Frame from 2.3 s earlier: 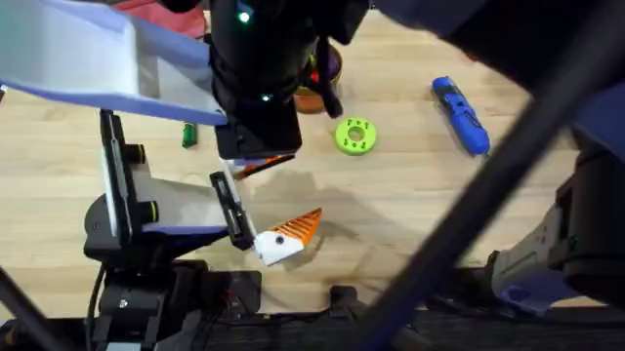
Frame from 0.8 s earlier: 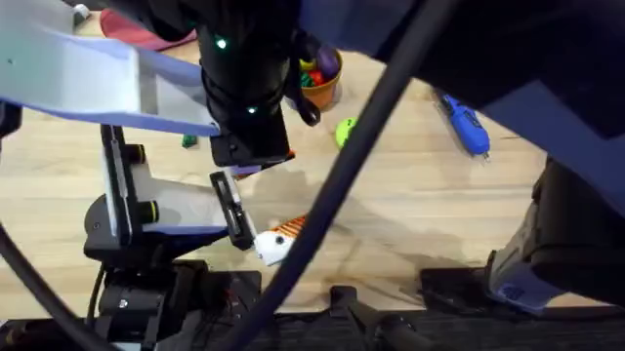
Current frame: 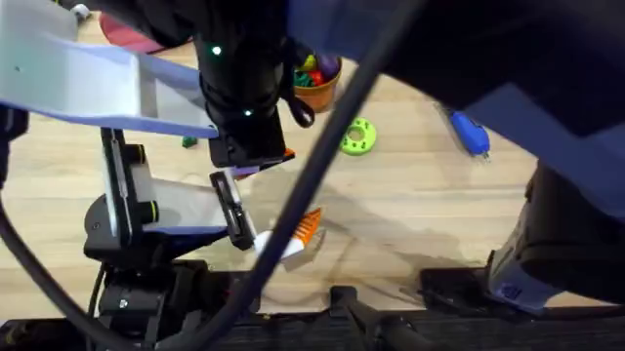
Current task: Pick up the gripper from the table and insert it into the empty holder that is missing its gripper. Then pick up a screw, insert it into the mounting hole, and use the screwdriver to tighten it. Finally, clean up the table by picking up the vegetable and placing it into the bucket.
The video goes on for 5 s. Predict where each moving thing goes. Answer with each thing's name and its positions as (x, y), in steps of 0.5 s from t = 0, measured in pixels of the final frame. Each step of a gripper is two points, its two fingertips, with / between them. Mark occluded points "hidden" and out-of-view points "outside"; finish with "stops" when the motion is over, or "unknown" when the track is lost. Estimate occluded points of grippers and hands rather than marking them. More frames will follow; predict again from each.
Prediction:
small black screw: hidden hidden hidden hidden hidden hidden (246, 156) (246, 156) (246, 156) (249, 163) (253, 176)
left gripper: (295, 154)/(321, 208) (295, 154)/(321, 208) (295, 154)/(321, 208) (295, 154)/(321, 208) (295, 154)/(321, 208) (295, 154)/(321, 208) (295, 154)/(321, 208) (295, 154)/(321, 208) (295, 154)/(321, 208) (298, 160)/(318, 200) (303, 170)/(311, 187)
right gripper: (248, 156)/(248, 151) (247, 157)/(247, 152) (246, 158)/(246, 153) (246, 164)/(247, 147) (248, 167)/(250, 138) (272, 150)/(282, 118) (344, 130)/(386, 104) (462, 123)/(531, 126) (464, 112)/(534, 111) stops

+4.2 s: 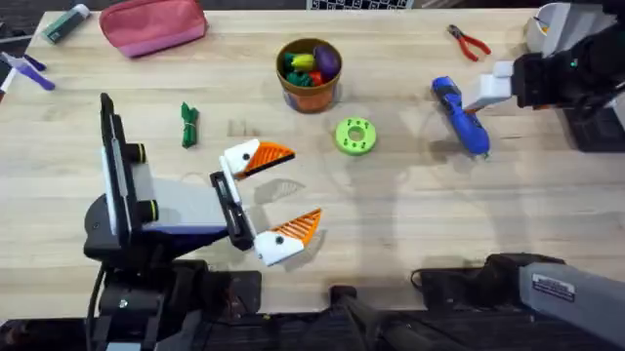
blue electric screwdriver: (462, 117) (462, 117) (462, 117) (462, 117) (462, 117) (462, 117) (462, 114) (462, 109) (462, 105) (470, 38) (437, 8)
small black screw: (246, 156) (251, 168) (255, 181) stops
left gripper: (295, 154)/(321, 208) (300, 164)/(315, 195) (306, 174)/(309, 182) stops
right gripper: (464, 112)/(533, 108) (464, 113)/(533, 109) (465, 114)/(533, 109) (454, 111)/(516, 102) (441, 106)/(495, 93) (437, 112)/(485, 100) (439, 109)/(479, 100) (442, 105)/(474, 99) (446, 100)/(469, 98) outside outside

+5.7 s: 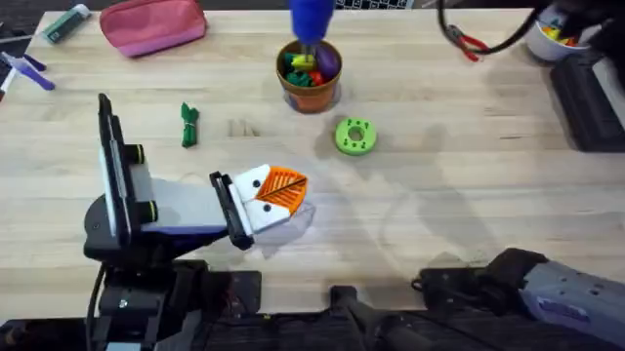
blue electric screwdriver: (311, 8) (275, 32) (239, 57) (216, 78) (195, 96) (185, 112) (192, 105) (193, 107) stops
right gripper: outside outside (214, 100)/(225, 60) (207, 115)/(215, 69) (191, 135)/(197, 86) (186, 153)/(190, 103) (190, 143)/(195, 98) stops

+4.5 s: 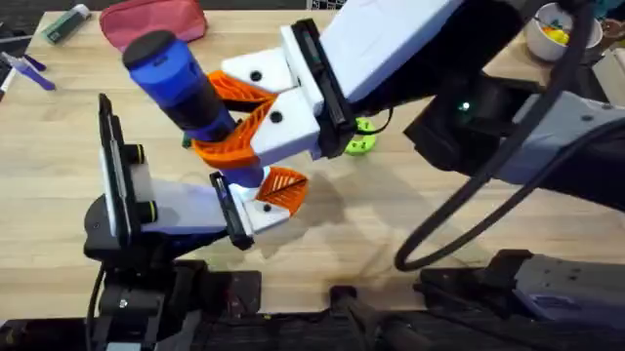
blue electric screwdriver: (194, 109) (195, 111) (198, 93) (241, 63) (318, 67) (360, 89) (402, 110) (426, 126) stops
small black screw: hidden hidden hidden (256, 183) (256, 183) (256, 183) (256, 183) (256, 183) (252, 172) (234, 150) (217, 140)
left gripper: (307, 176)/(308, 179) (307, 176)/(308, 179) (307, 176)/(308, 179) (307, 176)/(308, 179) (307, 176)/(308, 179) (307, 176)/(308, 179) (307, 176)/(308, 179) (307, 176)/(308, 179) (302, 167)/(313, 191) (282, 143)/(314, 190) (247, 110)/(292, 143)
right gripper: (191, 141)/(196, 98) (192, 143)/(197, 100) (192, 127)/(198, 84) (216, 76)/(228, 39) (274, 49)/(289, 22) (324, 80)/(336, 57) (374, 111)/(384, 93) (401, 135)/(415, 111) (399, 122)/(425, 86) (409, 74)/(437, 36) (418, 66)/(452, 27)

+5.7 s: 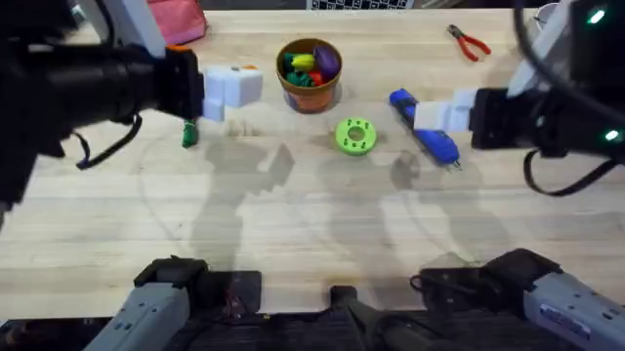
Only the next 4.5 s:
green toy vegetable bundle: (189, 126) (189, 126) (189, 126) (189, 126) (185, 128) (177, 99) (232, 68) (301, 55) (310, 65) (312, 68)
left gripper: (189, 50)/(256, 68) (129, 93)/(189, 99) (152, 112)/(200, 104) (166, 133)/(210, 124) (188, 132)/(194, 130) (182, 101)/(187, 99) (239, 68)/(245, 68) (305, 54)/(311, 56) (285, 49)/(327, 62) (265, 50)/(318, 78)
right gripper: (418, 127)/(478, 105) (414, 141)/(477, 125) stops

